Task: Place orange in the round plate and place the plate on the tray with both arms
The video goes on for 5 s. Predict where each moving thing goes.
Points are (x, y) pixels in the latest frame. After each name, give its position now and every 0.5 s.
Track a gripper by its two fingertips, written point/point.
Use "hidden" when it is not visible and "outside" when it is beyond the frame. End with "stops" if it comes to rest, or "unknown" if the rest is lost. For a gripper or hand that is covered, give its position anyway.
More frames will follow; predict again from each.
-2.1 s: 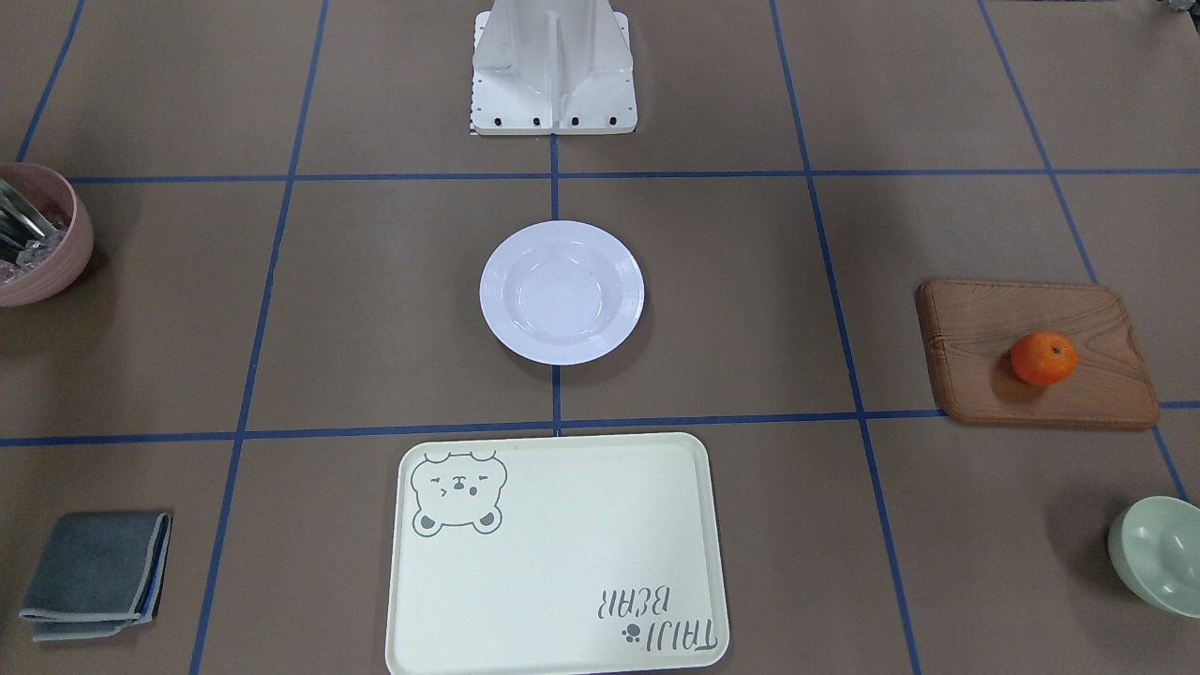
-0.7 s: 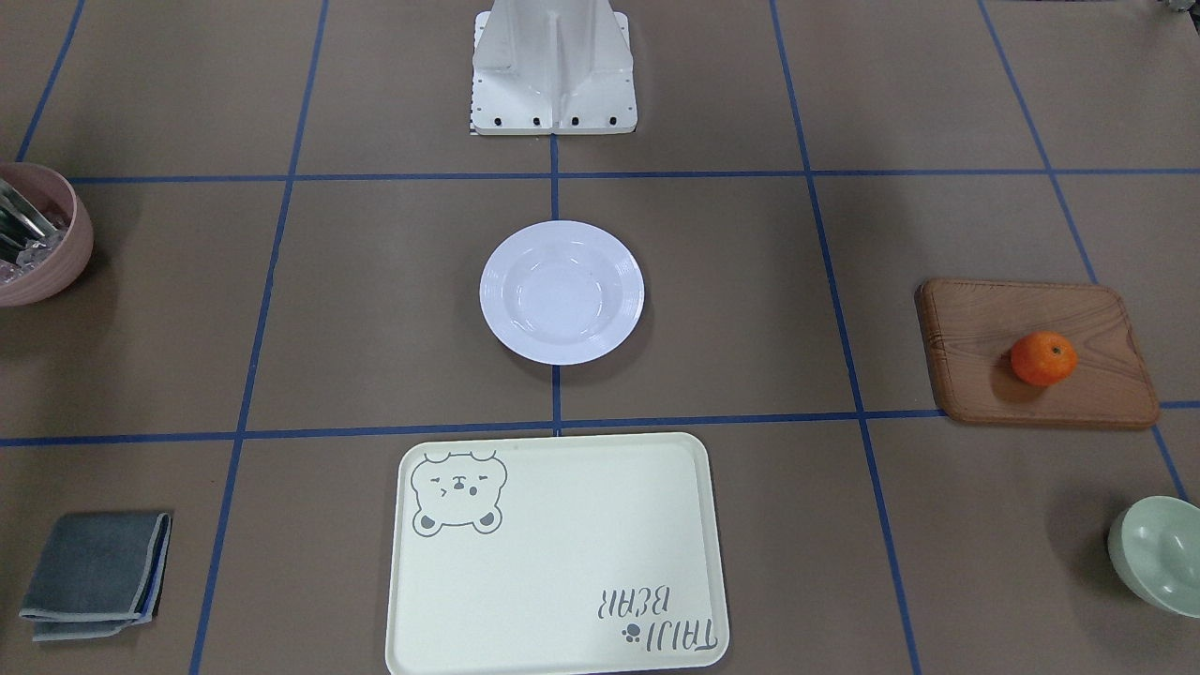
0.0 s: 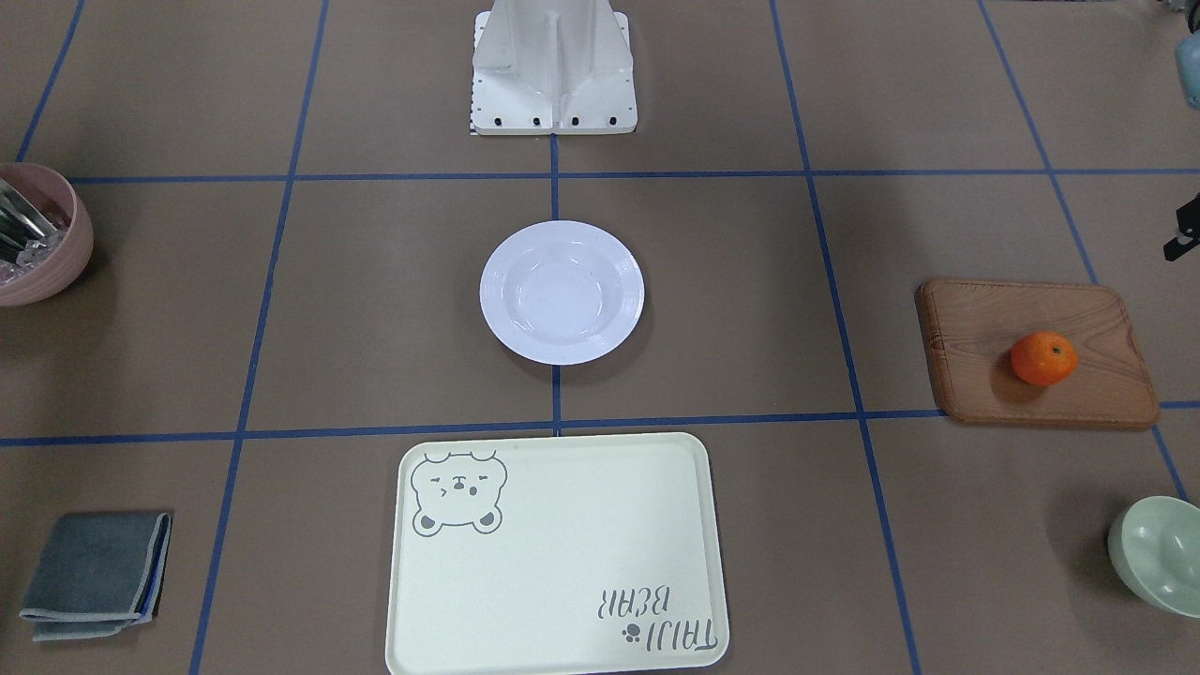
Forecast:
orange: (1043, 358) (1043, 358) (1043, 358) (1043, 358) (1041, 358) (1039, 357) (1035, 356) (974, 349) (914, 343) (746, 307) (641, 285)
robot's left gripper: outside/(1170, 256) (1178, 328)/(1101, 304) (1120, 379)/(1048, 357) (1094, 381)/(1026, 361) (1089, 381)/(1021, 362) (1083, 377)/(1016, 358) (1066, 372)/(1004, 355) (1052, 360)/(1003, 346) (962, 355)/(912, 347) (755, 316)/(707, 316) (617, 266)/(566, 268)

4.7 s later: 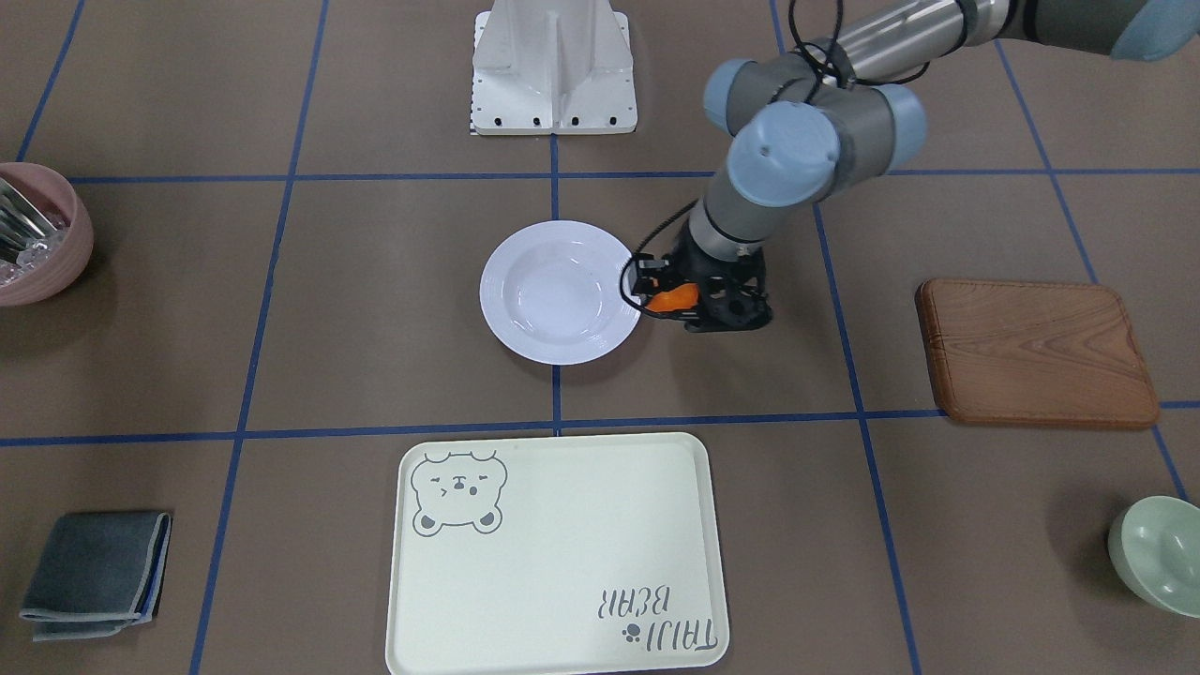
orange: (673, 291) (622, 282) (571, 274) (554, 278) (551, 286) stops
robot's left gripper: (694, 296)/(644, 297) (593, 261)/(544, 263) (584, 269)/(536, 272) (581, 281)/(533, 284) (582, 286)/(532, 290) (599, 282)/(534, 285) (691, 289)/(623, 289) (808, 322)/(739, 317) (825, 327)/(756, 322) stops
robot's right gripper: outside outside outside outside (5, 293)/outside (57, 306)/outside (244, 308)/(175, 316) (412, 275)/(358, 279) (469, 262)/(430, 269) (497, 259)/(464, 268) (513, 266)/(480, 274)

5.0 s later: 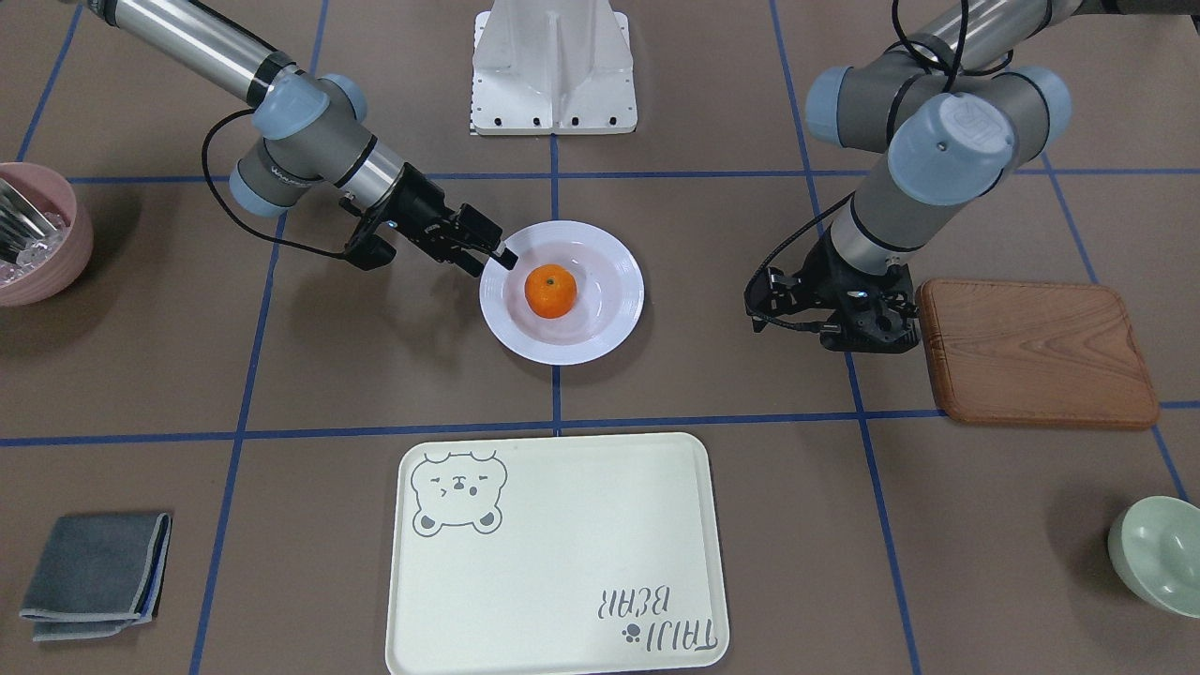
orange: (549, 291) (559, 292) (569, 294) (575, 314) (578, 341) (582, 368) (575, 436) (562, 531) (557, 568) stops
white round plate: (561, 292) (570, 294) (579, 296) (576, 311) (568, 331) (560, 350) (555, 413) (552, 502) (555, 540) (561, 546) (564, 549)
robot's right gripper: (512, 265)/(479, 273) (523, 274)/(494, 281) (526, 277)/(510, 281) (529, 275)/(526, 276) (533, 270)/(532, 271) (510, 296)/(509, 296) (486, 359)/(486, 359) (510, 446)/(510, 445) (520, 482)/(520, 481) (543, 472)/(541, 469) (544, 390)/(537, 383)

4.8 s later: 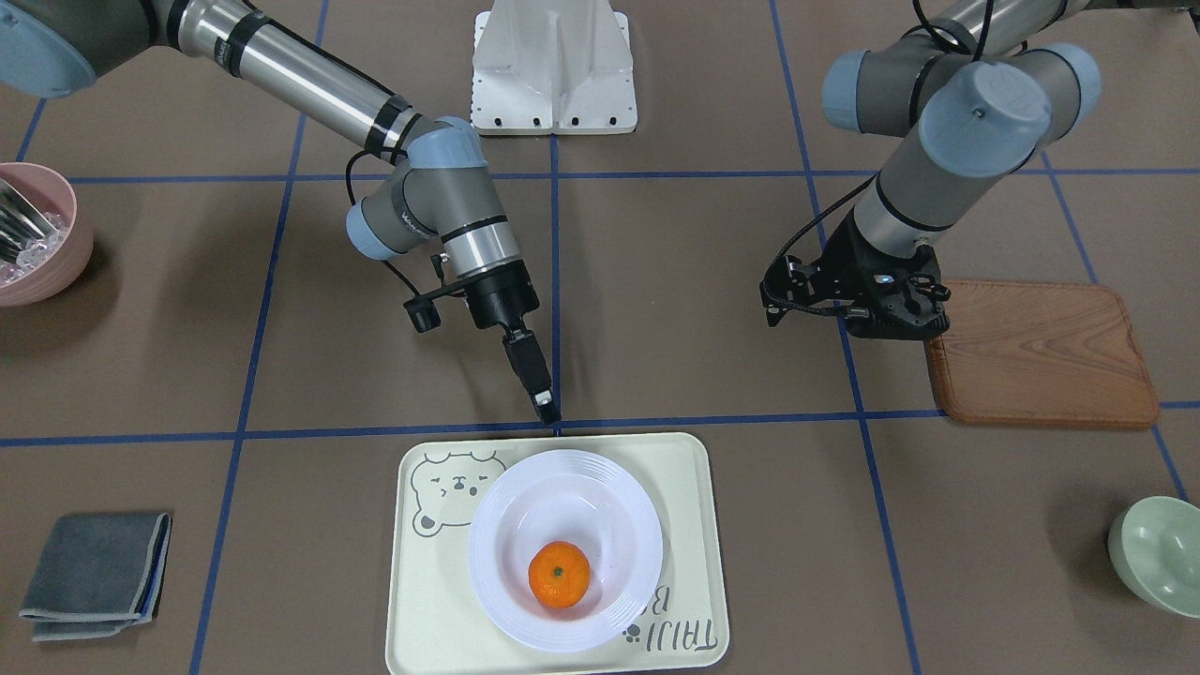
robot's left gripper: (842, 323)/(772, 318) (843, 323)/(772, 319) (858, 330)/(786, 324) (938, 348)/(861, 337) (1091, 351)/(1006, 336) outside/(1138, 285) outside/(1187, 238) outside outside outside outside
robot's right gripper: (552, 426)/(546, 419) (521, 341)/(502, 342) (474, 349)/(431, 357) (308, 406)/(240, 419) (57, 374)/outside outside outside outside outside outside outside

